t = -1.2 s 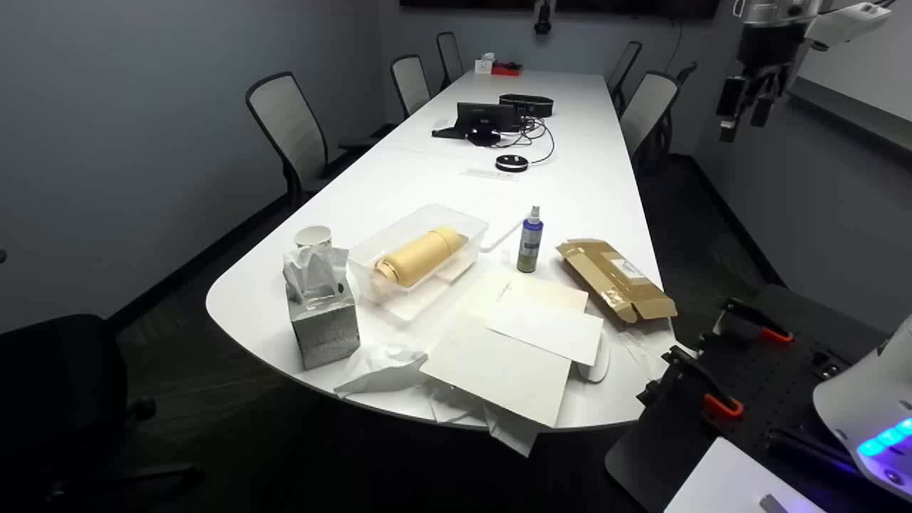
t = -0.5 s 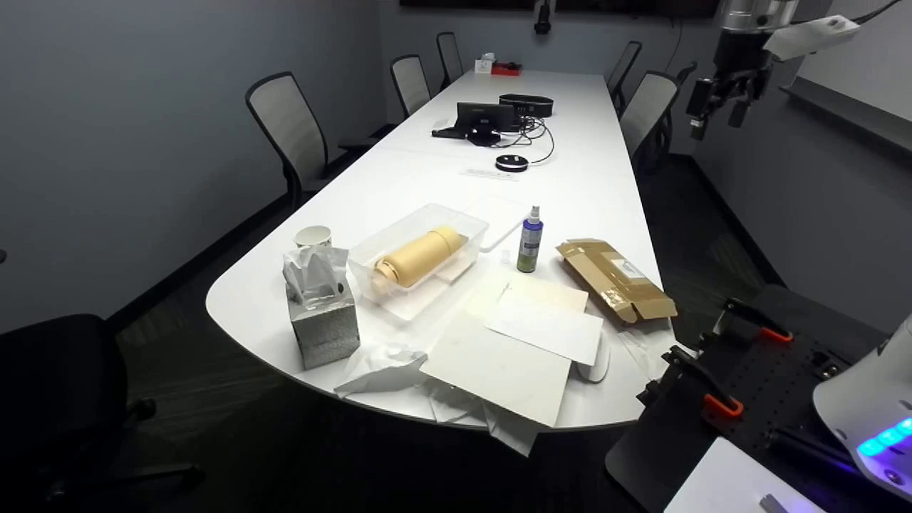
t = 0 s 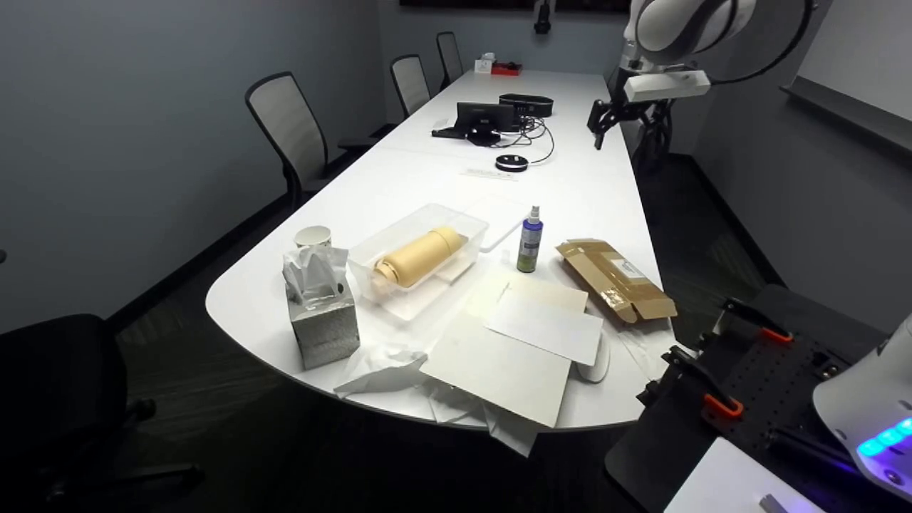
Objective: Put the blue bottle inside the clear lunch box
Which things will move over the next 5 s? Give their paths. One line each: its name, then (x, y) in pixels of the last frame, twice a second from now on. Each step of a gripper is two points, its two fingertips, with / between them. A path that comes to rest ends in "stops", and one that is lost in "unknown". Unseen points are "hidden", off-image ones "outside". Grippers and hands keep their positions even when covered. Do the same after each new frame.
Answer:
blue spray bottle: (530, 241) (530, 241) (530, 241) (530, 241) (530, 241) (530, 241) (530, 241) (531, 240) (527, 230) (506, 198) (458, 185)
gripper: (638, 142)/(600, 147) (577, 167)/(542, 166) (560, 179)/(525, 179) (552, 194)/(516, 193) (552, 208)/(517, 207) (553, 210)/(518, 209) (548, 219)/(523, 218) (542, 220)/(531, 219) (537, 212)/(526, 212) (519, 175)/(507, 177) (468, 159)/(456, 161)

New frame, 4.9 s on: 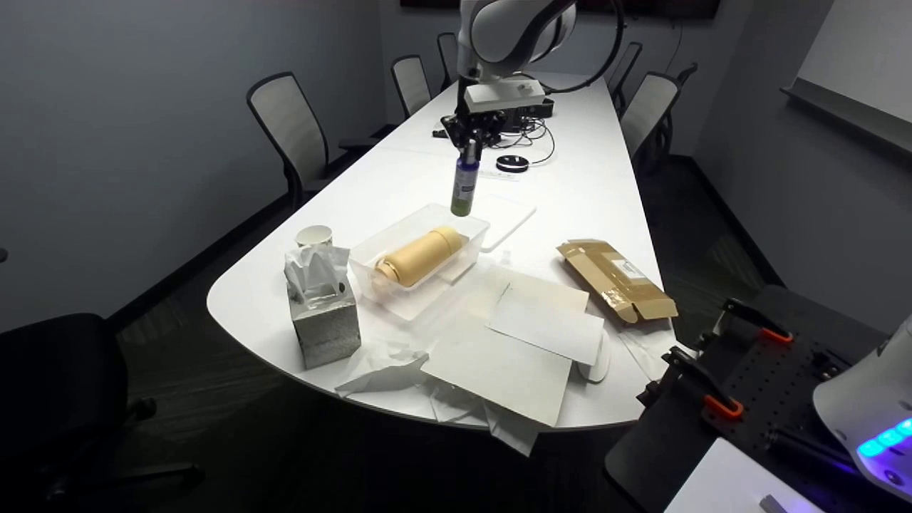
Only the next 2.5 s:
blue spray bottle: (465, 181) (430, 214) (422, 243) (417, 257) (411, 264) (405, 270)
gripper: (475, 158)/(464, 160) (436, 189)/(425, 192) (431, 216)/(421, 220) (424, 236)/(415, 241) (425, 237)/(405, 248) (424, 208)/(395, 220)

